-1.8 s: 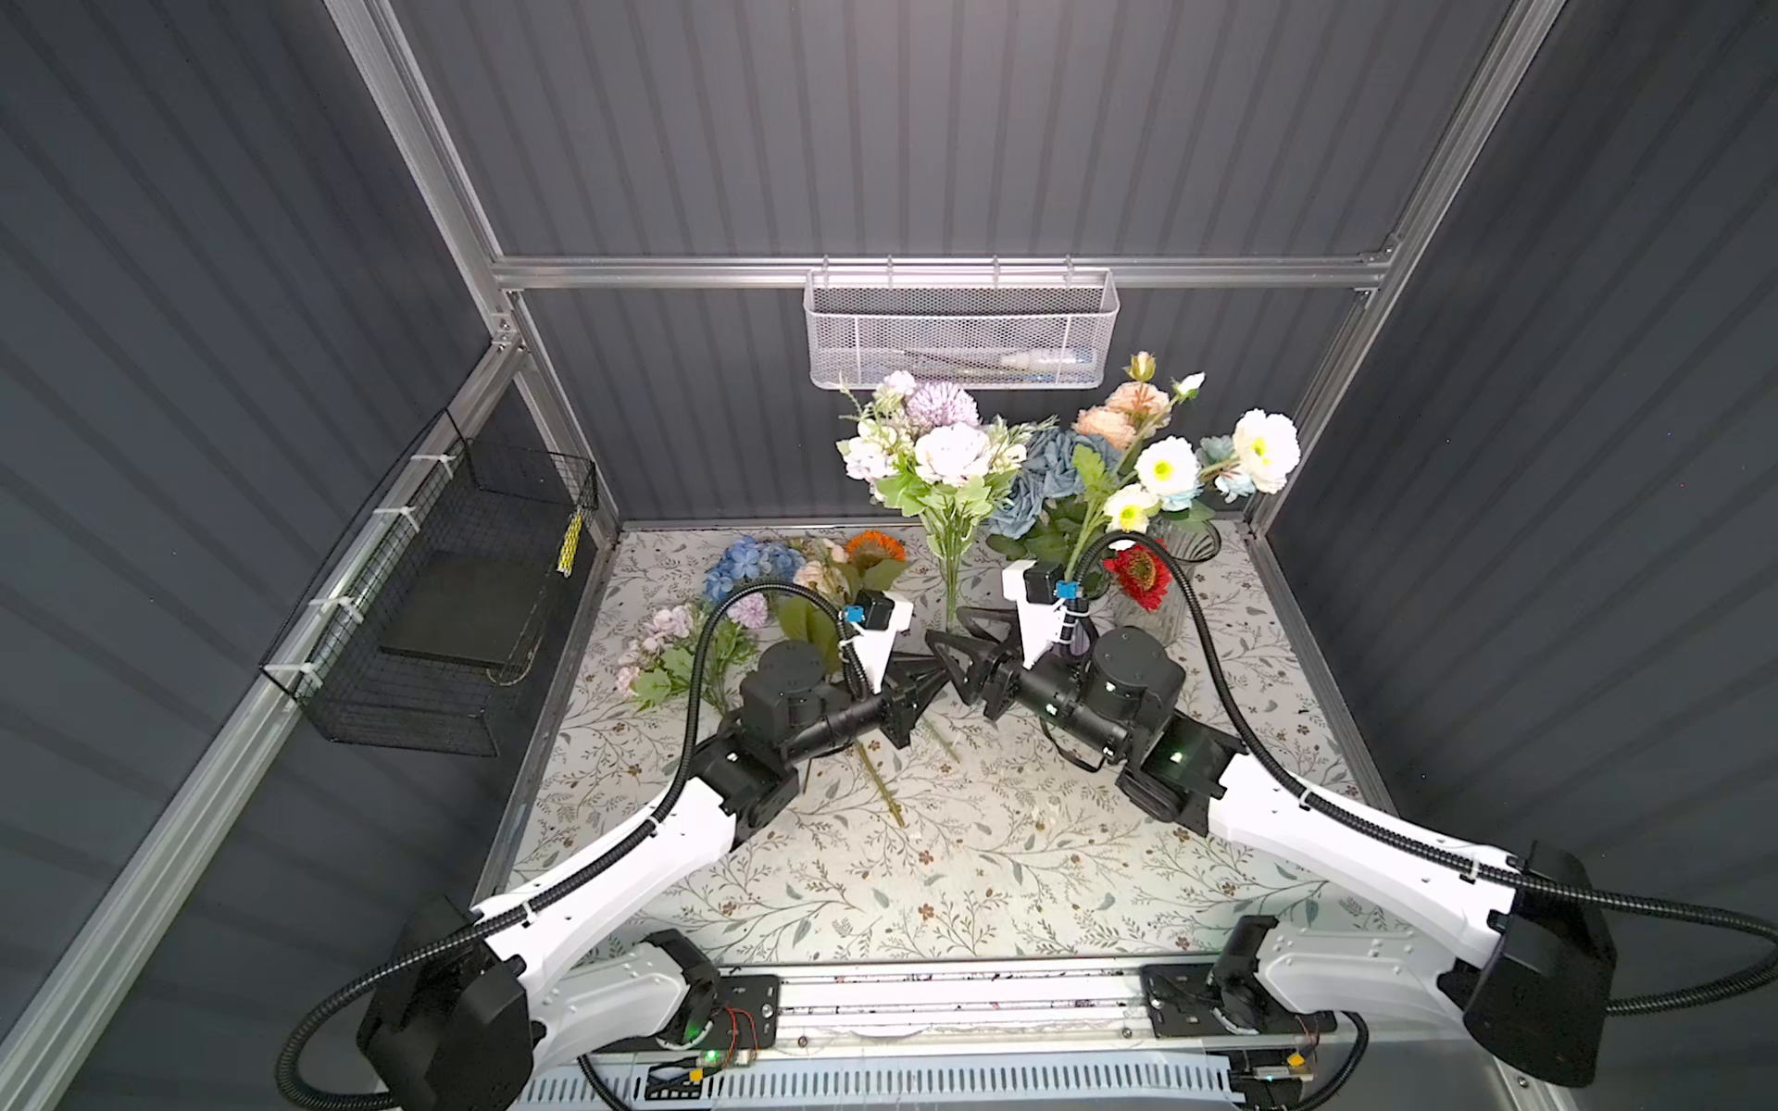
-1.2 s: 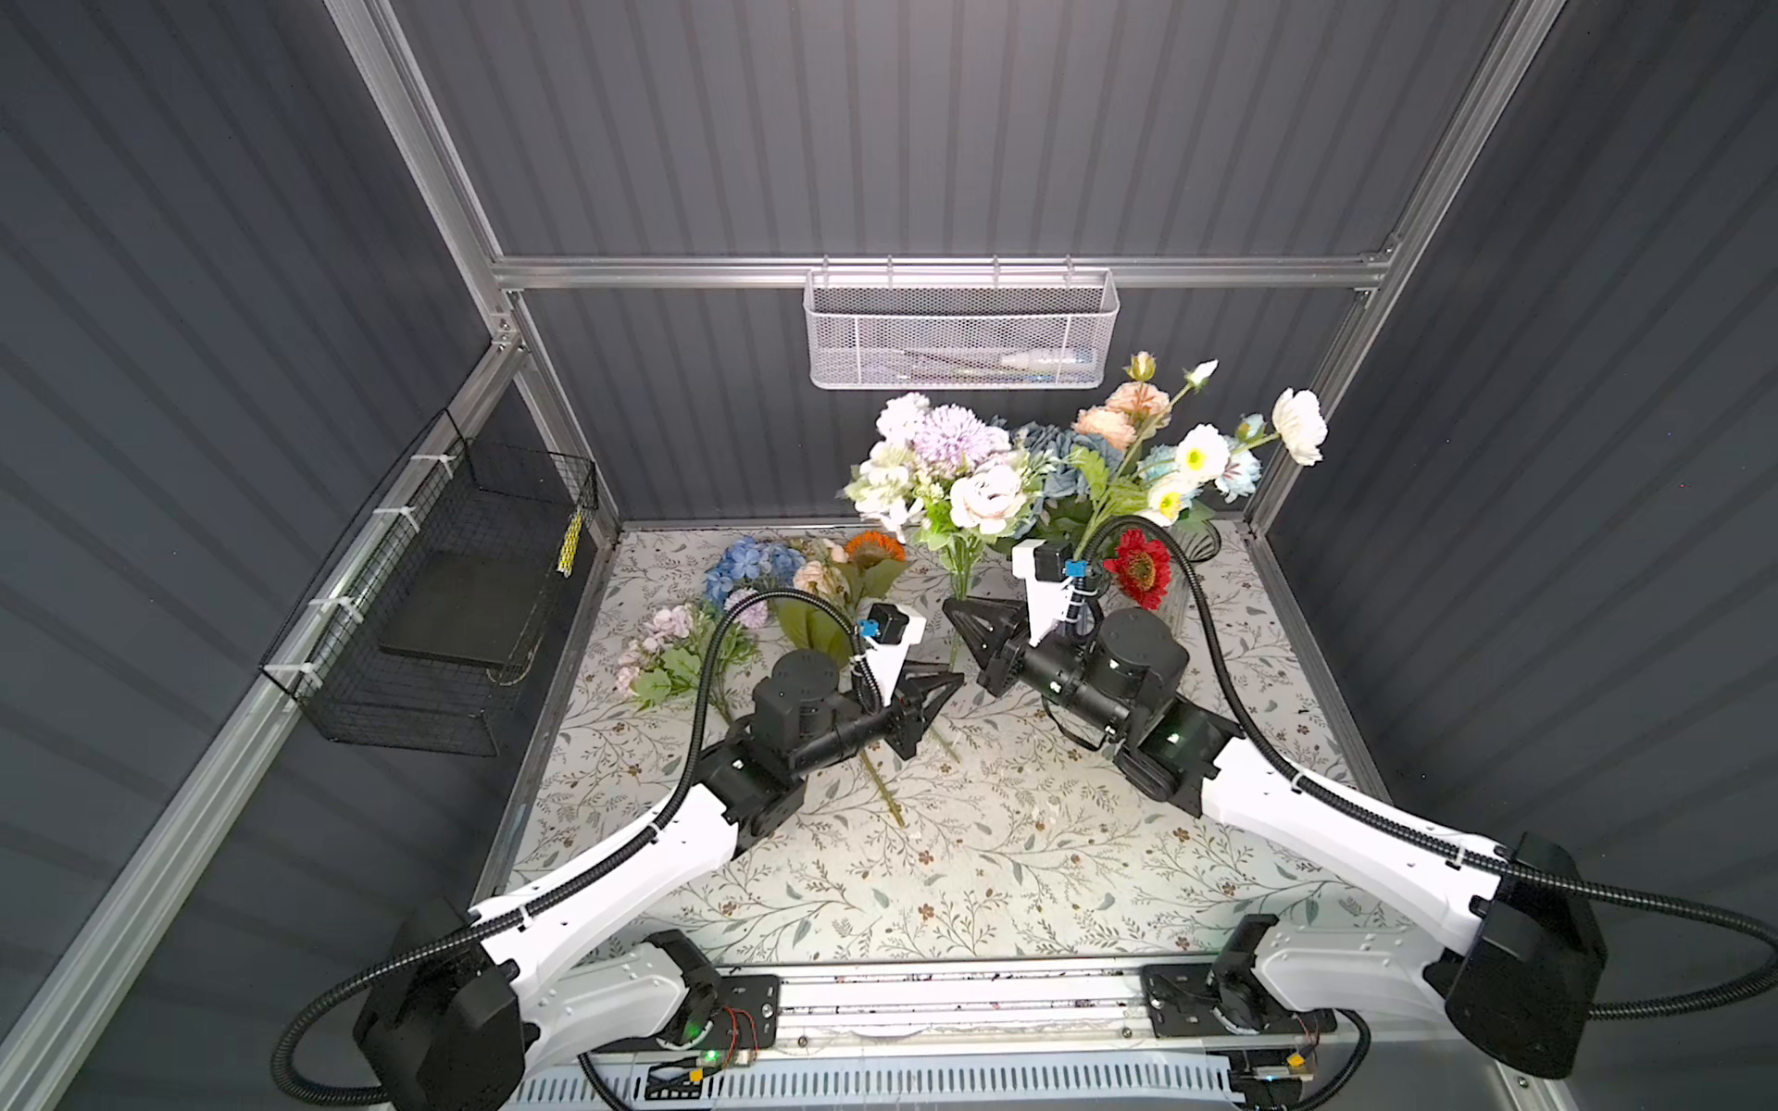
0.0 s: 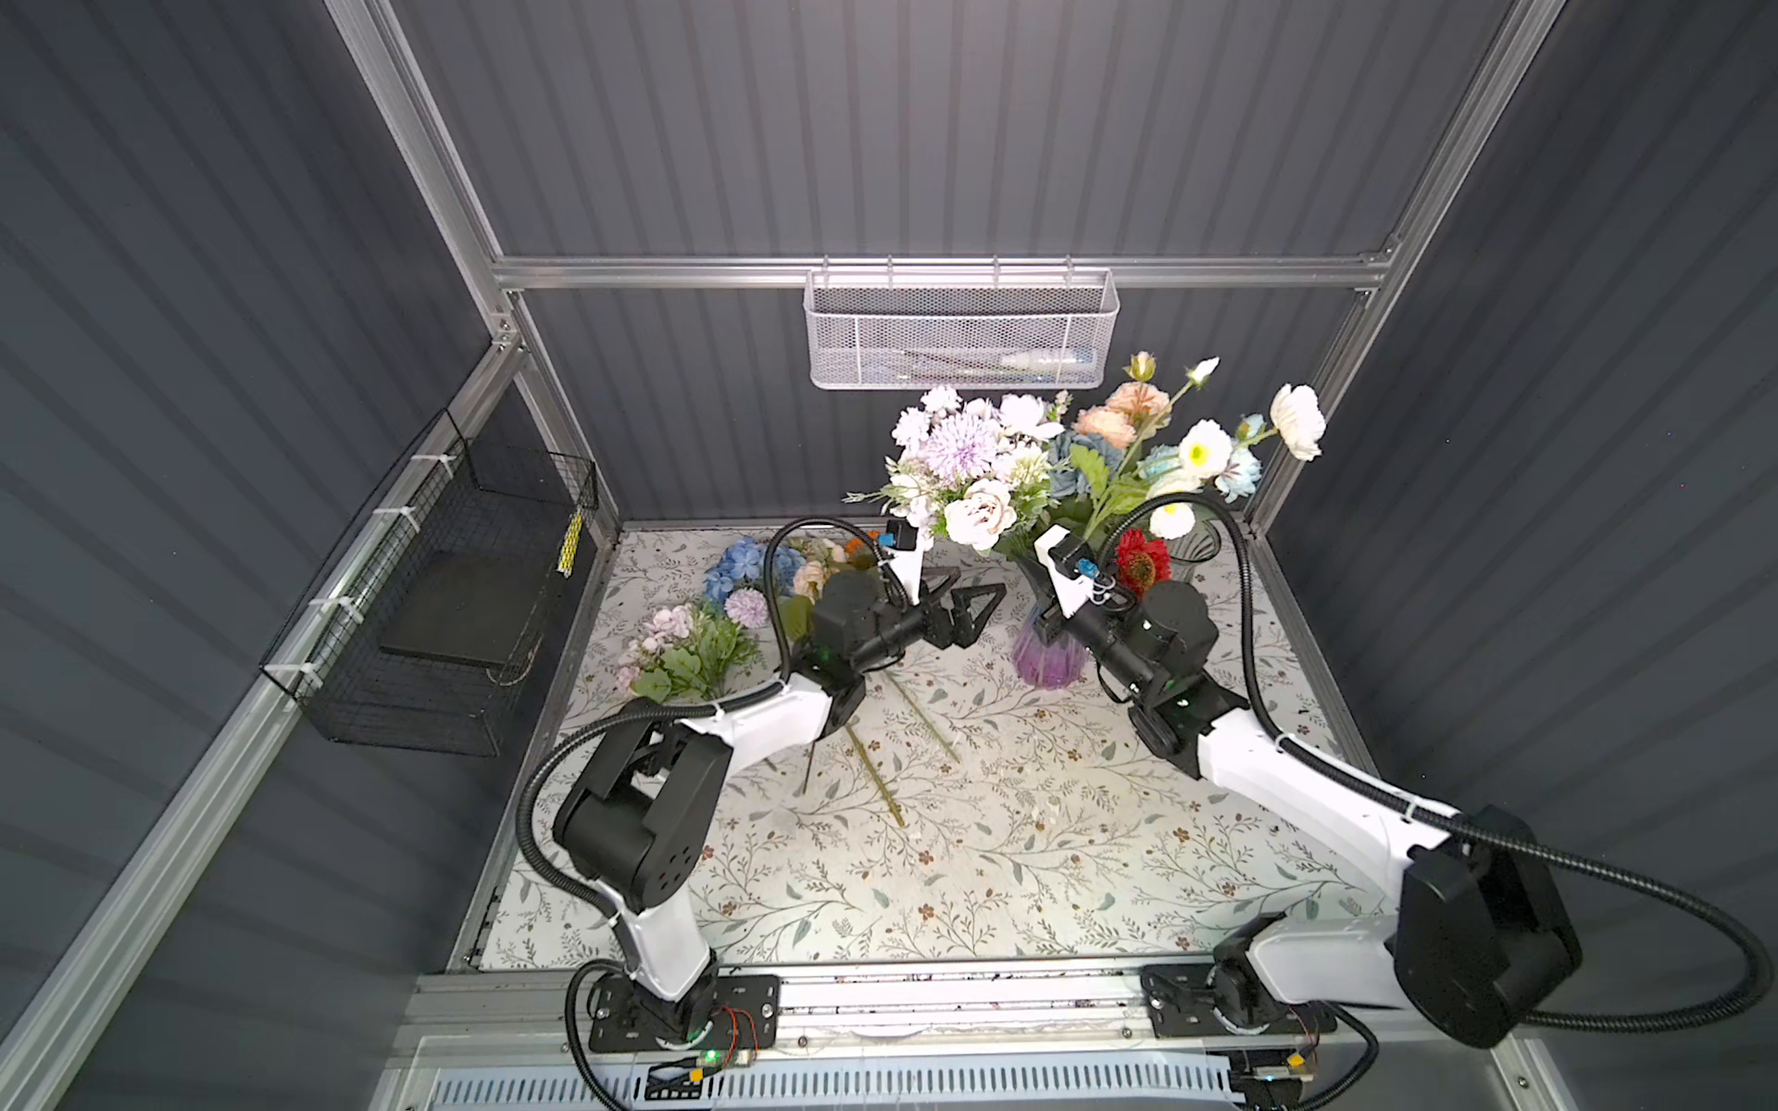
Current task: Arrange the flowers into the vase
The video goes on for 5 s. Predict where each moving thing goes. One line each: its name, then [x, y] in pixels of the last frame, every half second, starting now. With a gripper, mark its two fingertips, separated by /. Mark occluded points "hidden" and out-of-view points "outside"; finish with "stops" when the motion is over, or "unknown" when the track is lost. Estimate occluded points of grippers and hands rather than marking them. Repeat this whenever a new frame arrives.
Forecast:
lilac and white bouquet: [983, 508] [1011, 492] [1020, 517] [1028, 543] [1033, 550] [1036, 545] [1047, 547] [1058, 569] [1053, 583] stops
white poppy stem: [1195, 478] [1195, 478] [1209, 483] [1224, 488] [1226, 487] [1223, 484] [1225, 486] [1239, 500] [1230, 502] stops
peach rose stem: [1108, 458] [1108, 458] [1113, 463] [1118, 468] [1117, 469] [1117, 469] [1117, 469] [1136, 481] stops
robot's left gripper: [960, 571]/[1002, 588] [972, 546]/[1015, 563] [971, 547]/[1016, 562] [970, 541]/[1014, 557] [972, 537]/[1015, 554] [975, 542]/[1017, 558] [972, 538]/[1015, 555] [963, 549]/[1008, 565] [938, 538]/[988, 552] [945, 542]/[994, 556] [920, 550]/[974, 561]
robot's right gripper: [1014, 551]/[1018, 547] [1036, 531]/[1041, 528] [1045, 562]/[1049, 559] [1047, 584]/[1061, 577] [1040, 591]/[1078, 569] [1049, 575]/[1055, 571] [1056, 580]/[1060, 577] [1060, 602]/[1064, 600] [1051, 619]/[1084, 603] [1058, 610]/[1064, 607] [1048, 625]/[1079, 610]

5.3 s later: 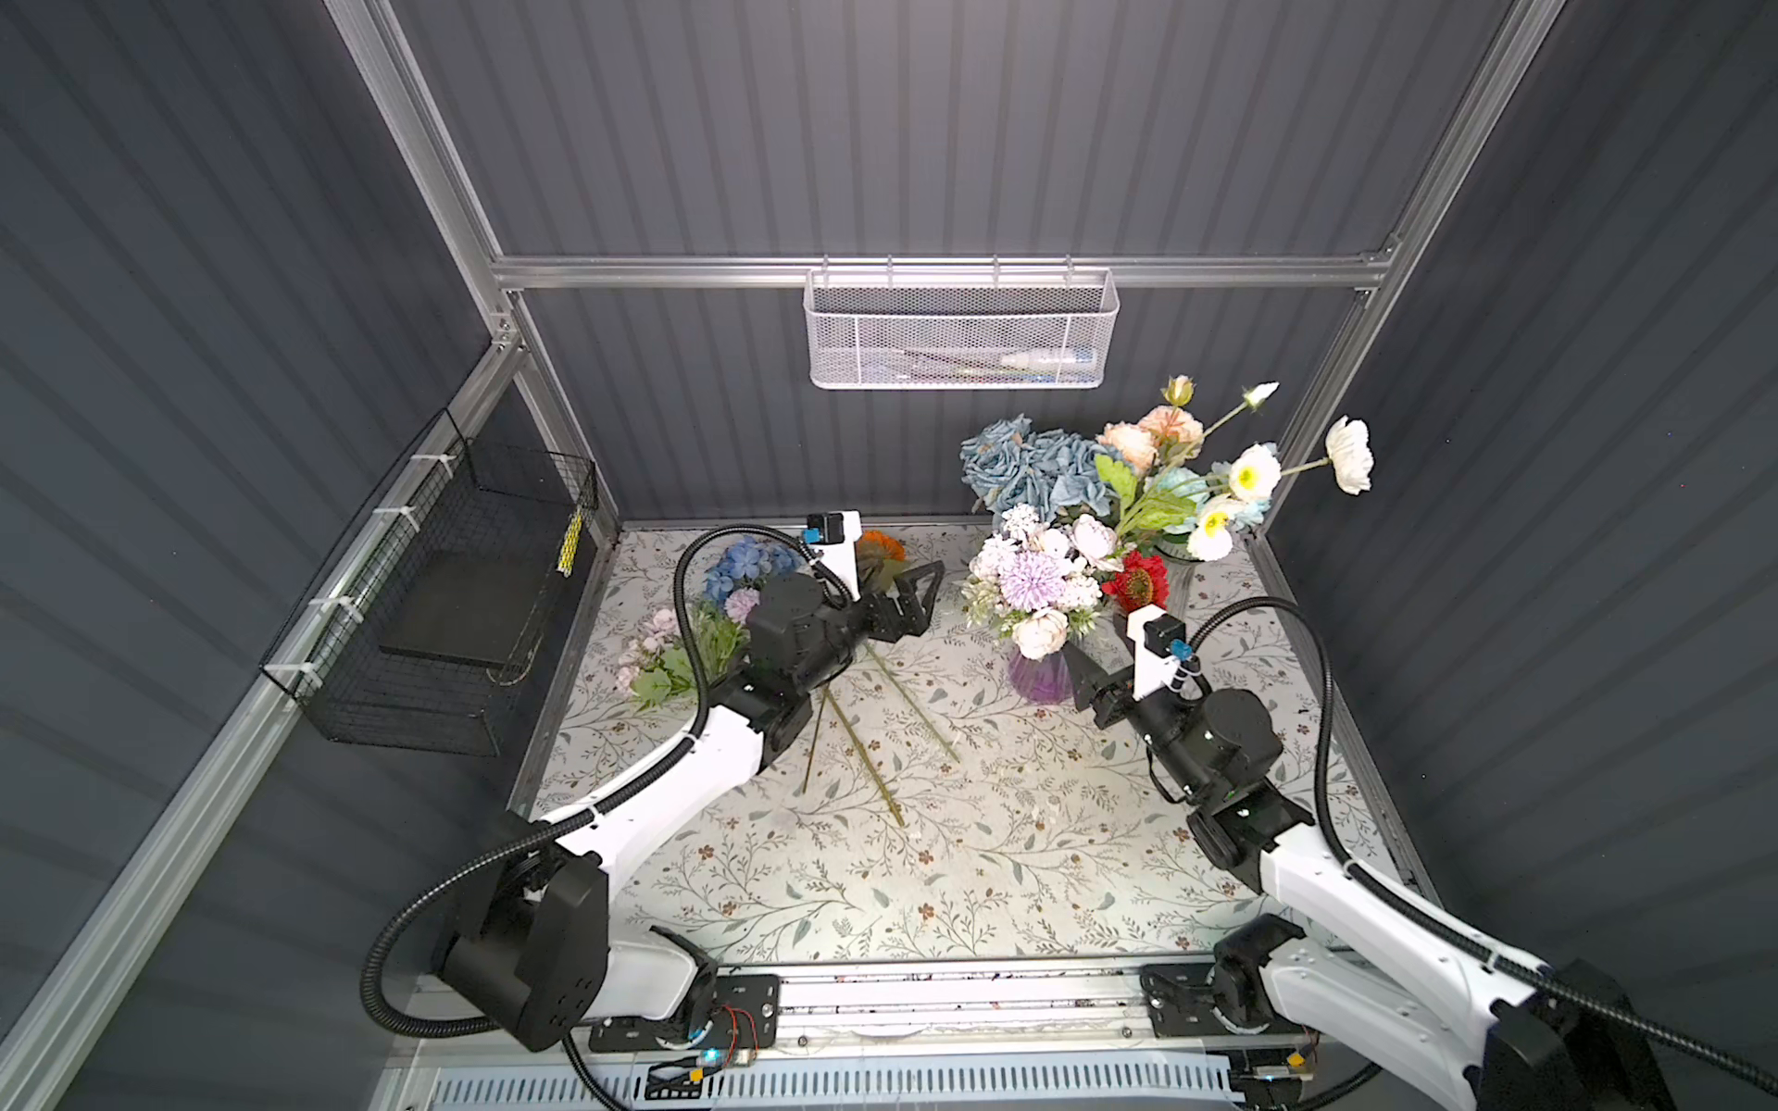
lilac and white bouquet: [1039, 592] [1039, 592] [1039, 592] [1026, 580] [1009, 552] [999, 534] [988, 527] [977, 520] stops
purple glass vase: [1045, 653] [1045, 653] [1045, 653] [1036, 643] [1014, 624] [1001, 609] [994, 595] [987, 581] stops
dusty blue rose bunch: [1034, 486] [1034, 486] [1034, 486] [1019, 476] [1003, 453] [995, 440] [980, 435] [965, 430] stops
white poppy stem: [1220, 494] [1220, 494] [1220, 494] [1196, 468] [1174, 432] [1177, 428] [1156, 421] [1135, 414] stops
peach rose stem: [1133, 478] [1133, 478] [1133, 478] [1114, 464] [1095, 447] [1086, 434] [1077, 427] [1068, 420] stops
red flower: [1133, 583] [1133, 589] [1131, 587] [1116, 564] [1091, 532] [1080, 519] [1068, 510] [1056, 501] stops
robot's left gripper: [885, 562]/[942, 568] [839, 609]/[900, 602] [825, 611]/[888, 600] [823, 609]/[887, 598] [813, 611]/[878, 602] [808, 610]/[874, 601] [808, 610]/[874, 602] [808, 611]/[875, 603] [819, 614]/[884, 608] [870, 618]/[929, 623] [948, 579]/[1006, 595]
robot's right gripper: [1062, 641]/[1112, 618] [1053, 684]/[1117, 667] [1030, 645]/[1092, 633] [1010, 604]/[1067, 593] [981, 565]/[1030, 555] [985, 554]/[1026, 547] [962, 522]/[1003, 513] [963, 547]/[1022, 533] [999, 600]/[1061, 587] [1071, 623]/[1140, 620] [1170, 630]/[1242, 648]

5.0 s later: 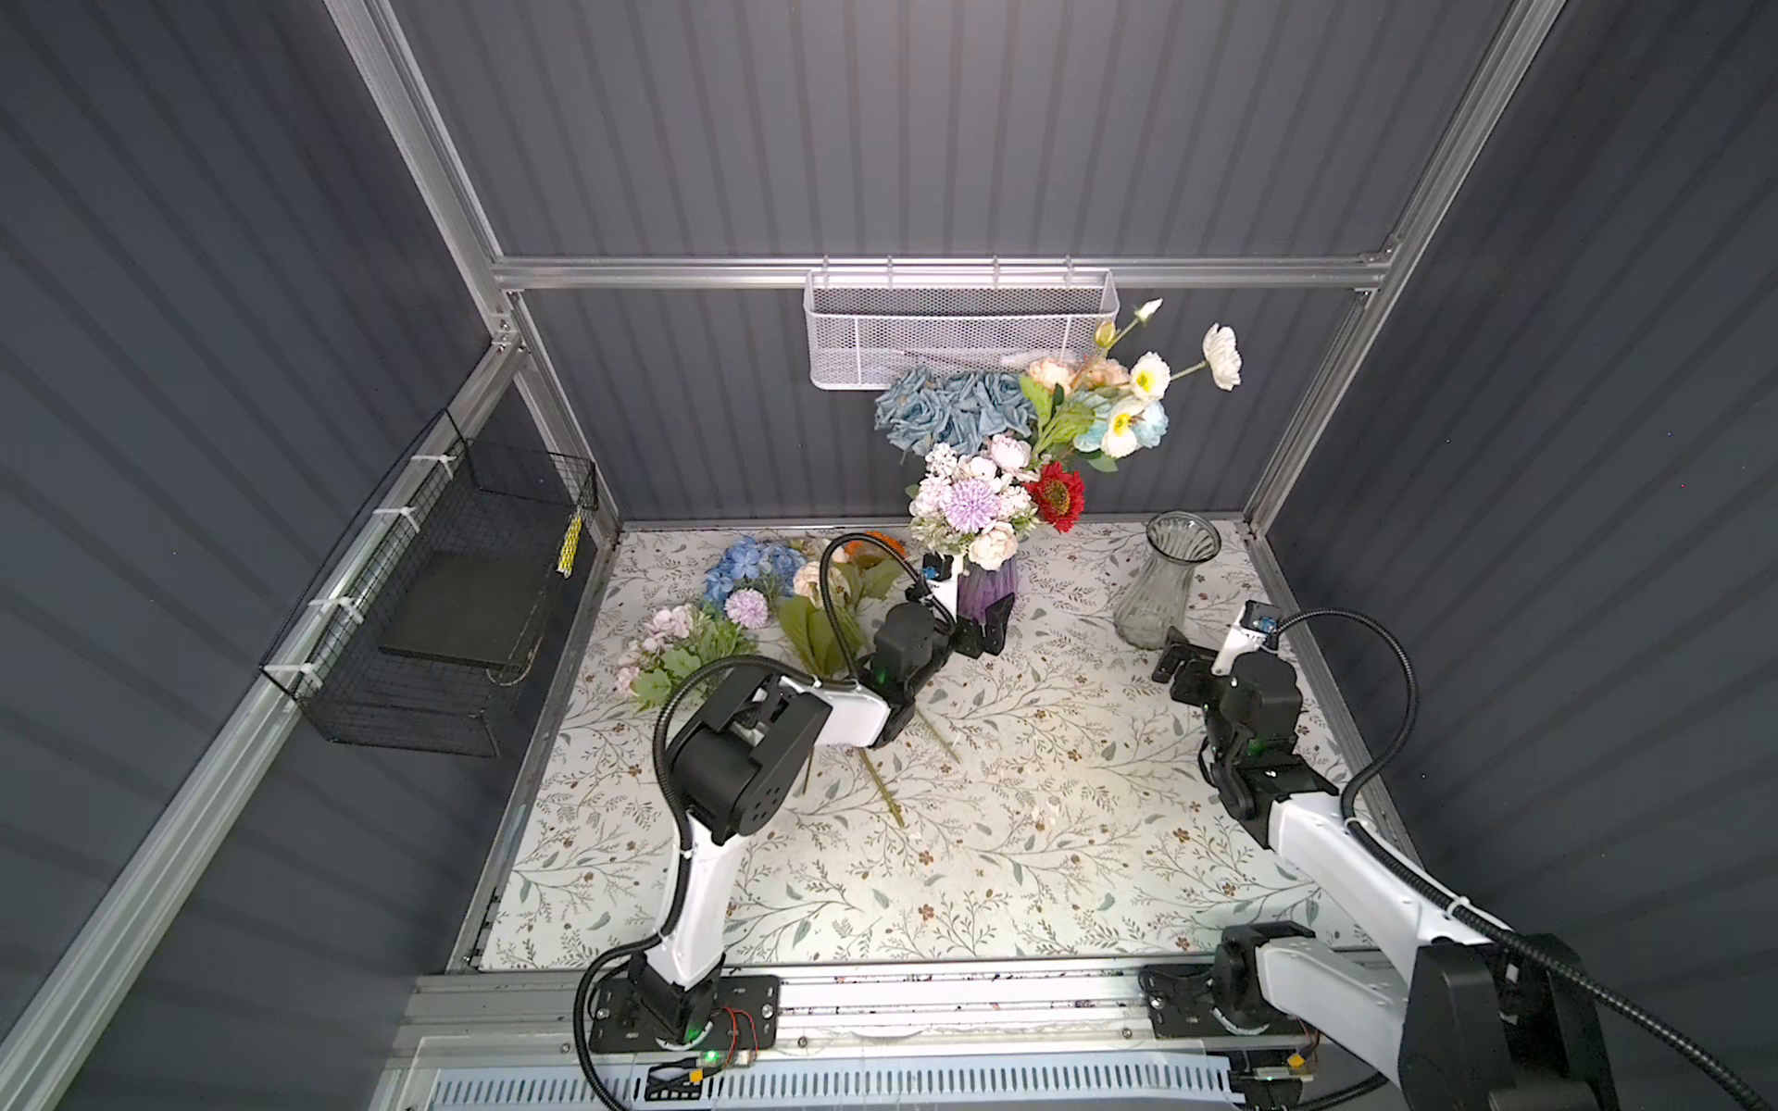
lilac and white bouquet: [972, 517] [981, 508] [989, 508] [995, 511] [1011, 525] stops
clear ribbed glass vase: [1164, 580] [1164, 580] [1164, 580] [1164, 580] [1164, 580] [1164, 580] [1164, 580] [1164, 582] [1158, 598] [1116, 644] [1038, 679]
white poppy stem: [1125, 411] [1128, 411] [1133, 417] [1125, 408] [1161, 425] stops
robot's left gripper: [952, 577]/[1008, 593] [963, 530]/[1022, 540] [969, 525]/[1013, 533] [983, 532]/[1025, 541] [985, 550]/[1044, 566] [940, 596]/[1001, 612] [879, 606]/[939, 608] [852, 604]/[913, 601] [843, 620]/[904, 616] [802, 610]/[864, 599] [790, 628]/[853, 618]
robot's right gripper: [1171, 630]/[1243, 648] [1160, 628]/[1230, 643] [1159, 617]/[1229, 630] [1158, 615]/[1228, 629] [1158, 615]/[1227, 628] [1144, 589]/[1211, 598] [1131, 567]/[1193, 570] [1141, 559]/[1185, 561] [1145, 577]/[1191, 578] [1091, 629]/[1138, 623] [1004, 673]/[1049, 656]

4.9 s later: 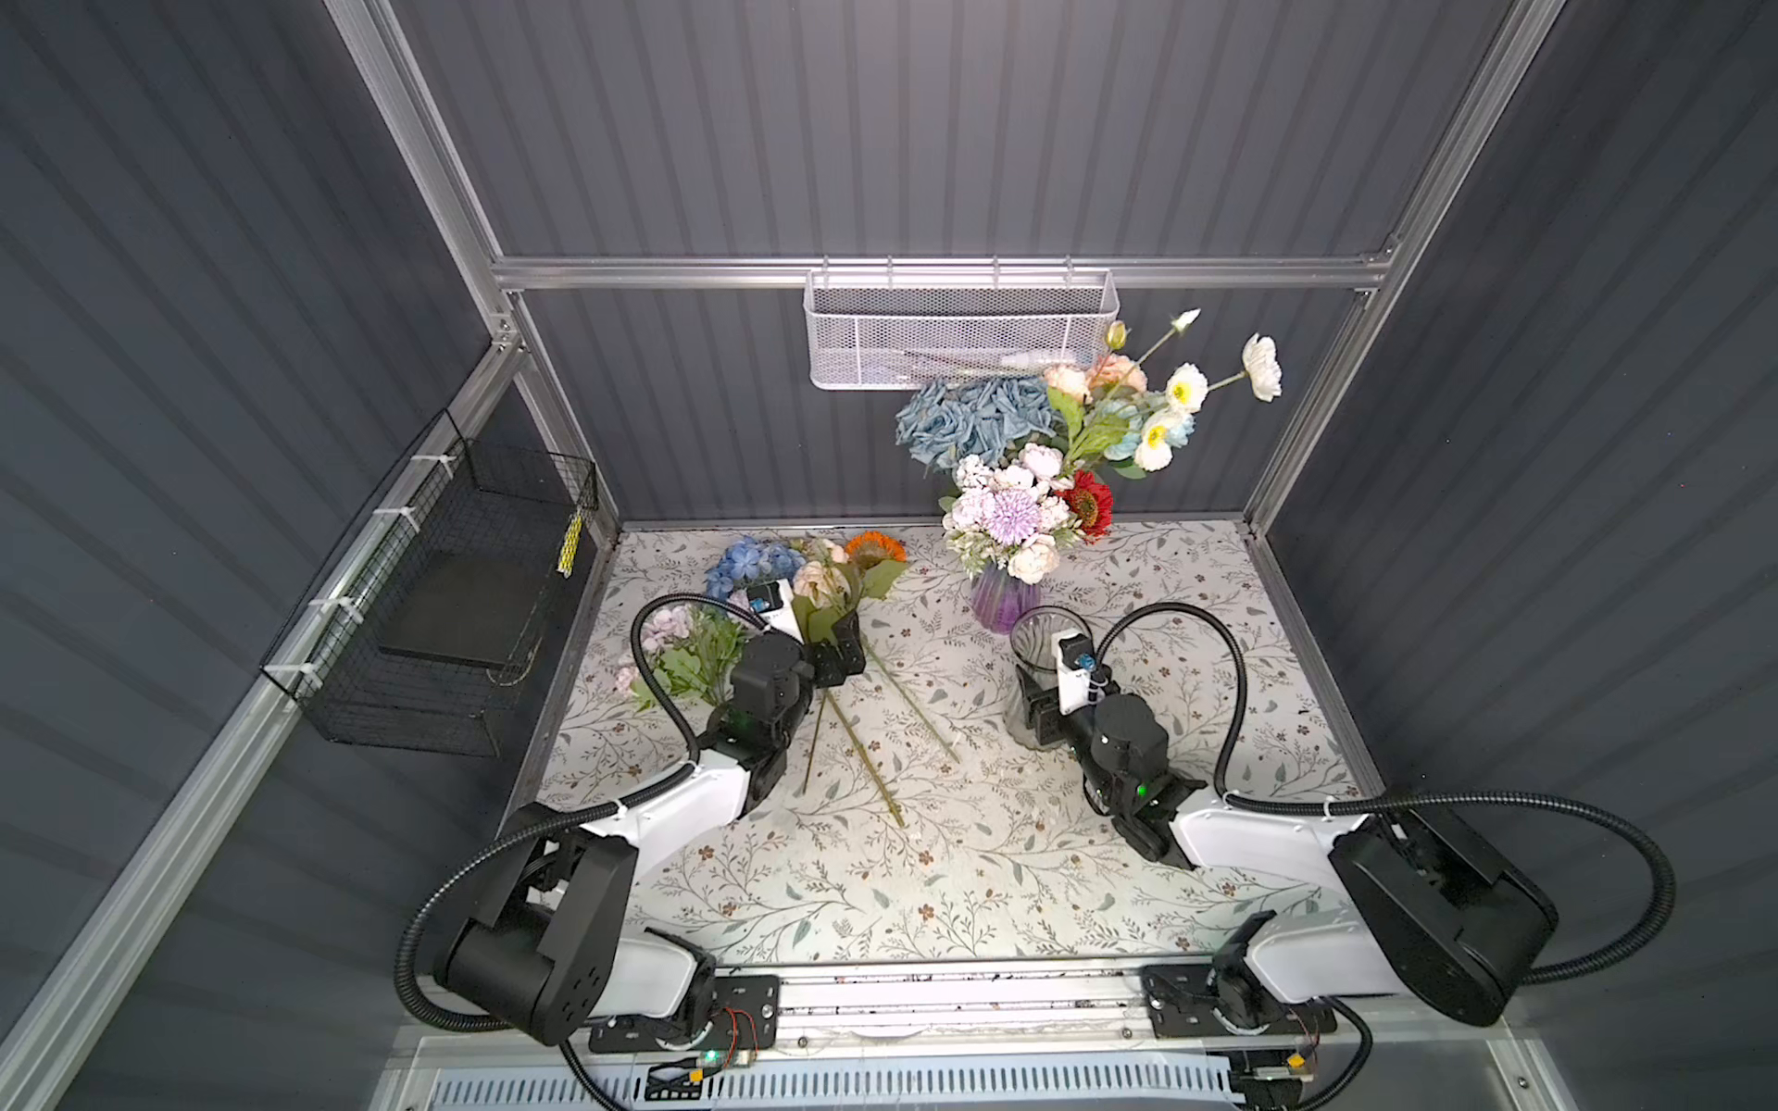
cream peony stem: [861, 639] [861, 639] [861, 639] [861, 639] [861, 639] [869, 633] [865, 611] [845, 561] [937, 530] [1021, 508] [1057, 516]
orange sunflower stem: [850, 625] [850, 625] [850, 625] [850, 625] [850, 625] [891, 626] [925, 628] stops
robot's left gripper: [790, 625]/[853, 614] [792, 638]/[855, 629] [799, 660]/[861, 647] [854, 676]/[915, 659] [873, 685]/[915, 668] [897, 673]/[903, 670] [887, 664]/[890, 663] [870, 631]/[872, 630] [896, 598]/[898, 599] [981, 644]/[984, 646] [1002, 656]/[1004, 658]
robot's right gripper: [1019, 665]/[1065, 651] [987, 674]/[1033, 657] [977, 675]/[1046, 651] [1037, 683]/[1108, 673] [1081, 691]/[1149, 695] [1091, 678]/[1160, 686] [1091, 666]/[1160, 674] [1084, 657]/[1150, 661] [1041, 620]/[1088, 609] [988, 617]/[1011, 605] [995, 612]/[997, 610]

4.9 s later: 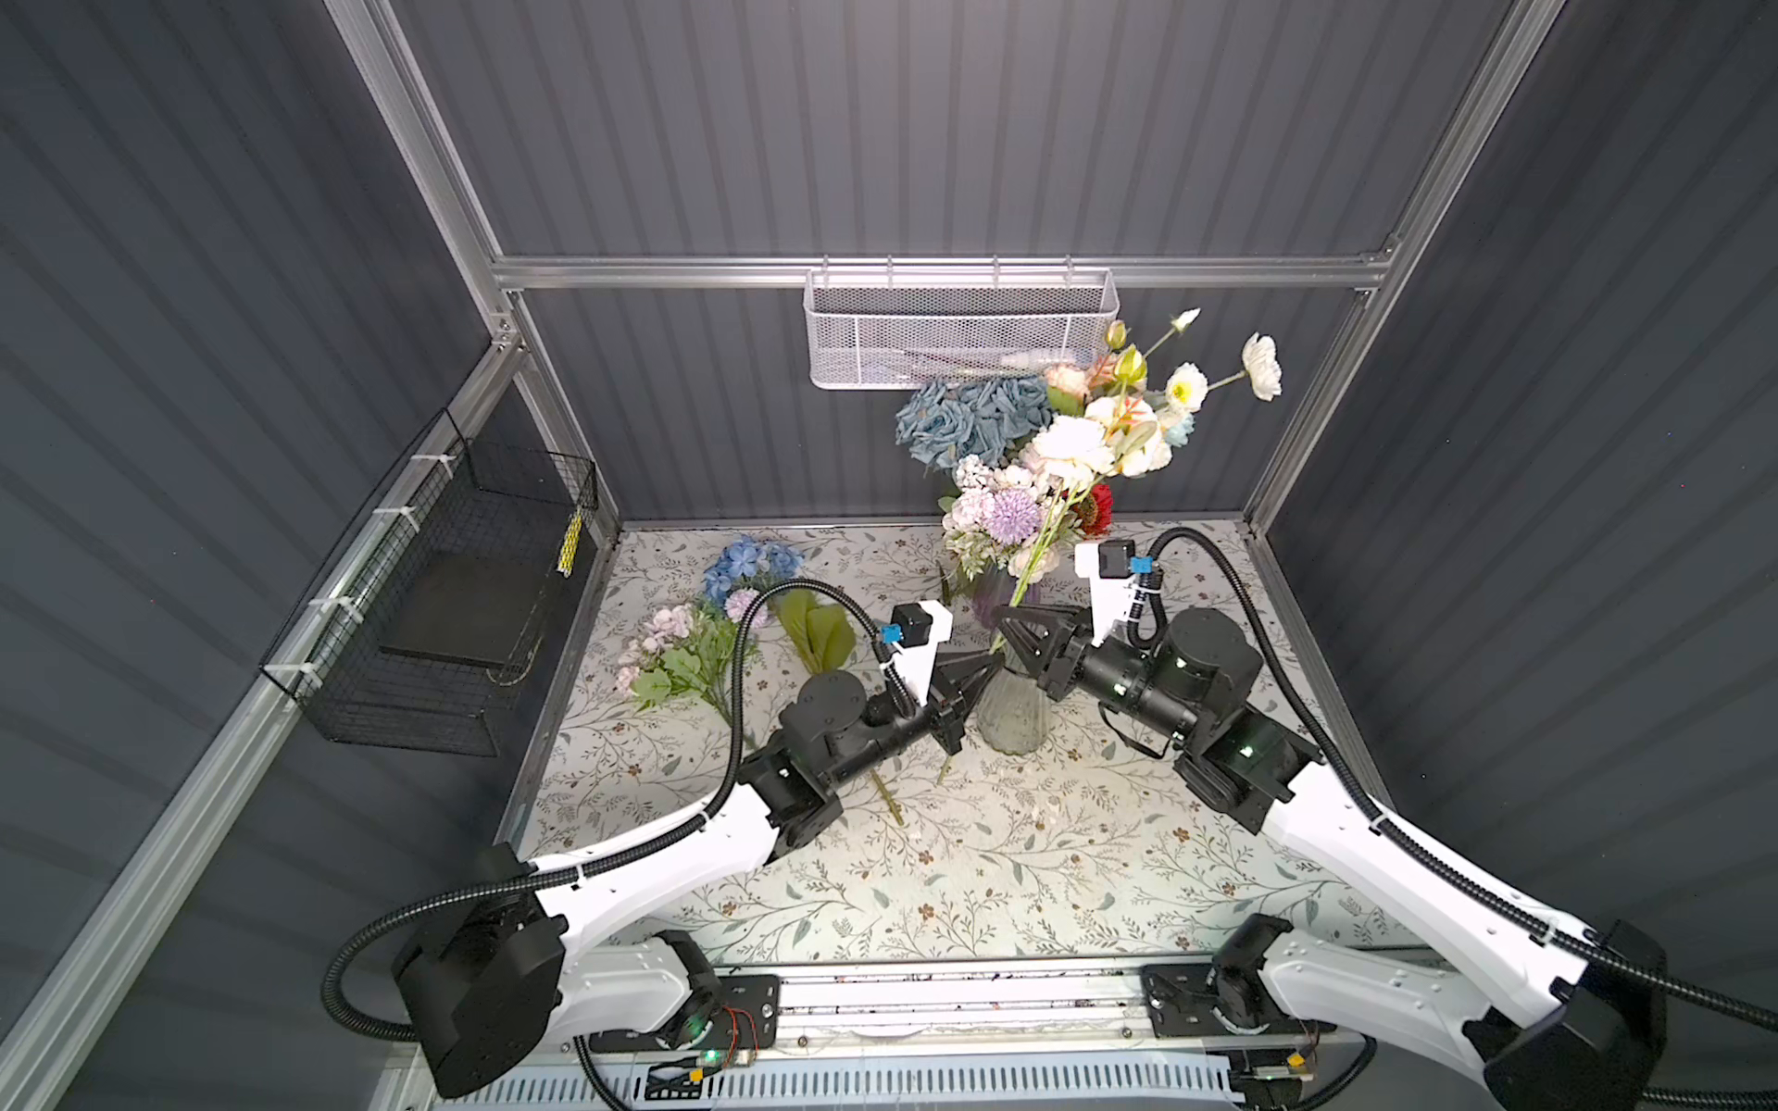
cream peony stem: [1058, 517] [1053, 514] [1157, 466] [1173, 407] [1101, 485] [1073, 532] [1061, 546] stops
robot's left gripper: [1000, 655]/[1003, 657] [973, 625]/[1030, 672] [883, 602]/[950, 619] [855, 623]/[917, 624] [853, 628]/[915, 627] [852, 632]/[914, 631] [849, 639]/[911, 637] [856, 662]/[912, 663] [871, 682]/[913, 688] [874, 705]/[902, 711] [888, 708]/[890, 708]
robot's right gripper: [993, 612]/[1001, 608] [999, 612]/[1001, 610] [1079, 572]/[1082, 571] [1096, 503]/[1100, 501] [1045, 566]/[1049, 564] [1035, 623]/[1040, 622] [1030, 629]/[1057, 622] [1053, 629]/[1123, 615] stops

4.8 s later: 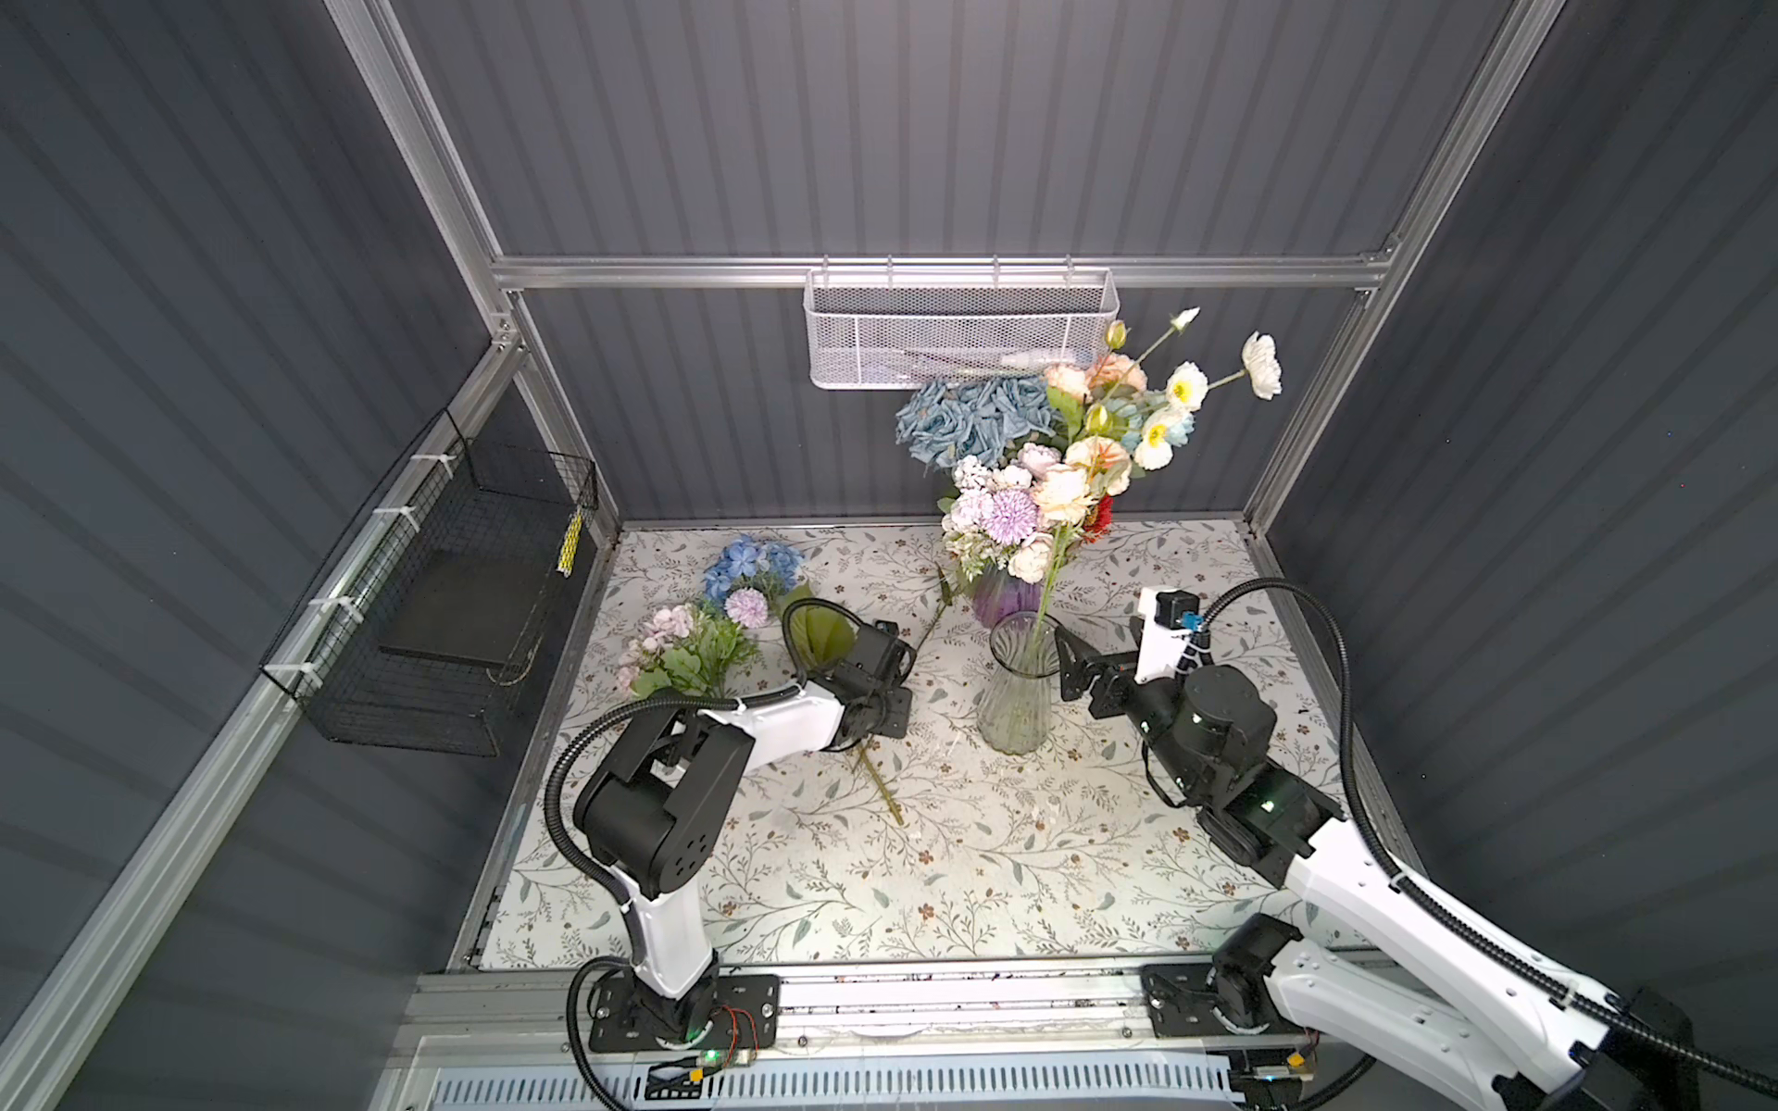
orange sunflower stem: [925, 628] [921, 619] [877, 570] [808, 478] [938, 413] [1101, 462] [1124, 459] [1140, 468] [1148, 473] [1184, 438] [1166, 445]
robot's left gripper: [886, 707]/[891, 708] [891, 701]/[893, 701] [883, 678]/[885, 678] [820, 611]/[822, 610] [898, 579]/[900, 580] [995, 627]/[997, 629] [1008, 638]/[1010, 640] [1015, 644]/[1017, 647] [991, 621]/[1030, 660] [880, 600]/[936, 610] [813, 632]/[865, 609]
robot's right gripper: [1059, 629]/[1129, 620] [1061, 629]/[1131, 620] [1067, 624]/[1138, 616] [1064, 623]/[1133, 613] [1044, 614]/[1089, 597] [1020, 605]/[1041, 589] [1025, 593]/[1033, 587] [1023, 591]/[1033, 584] [1028, 589]/[1029, 588] [1057, 558]/[1060, 557] [1079, 535]/[1082, 533]

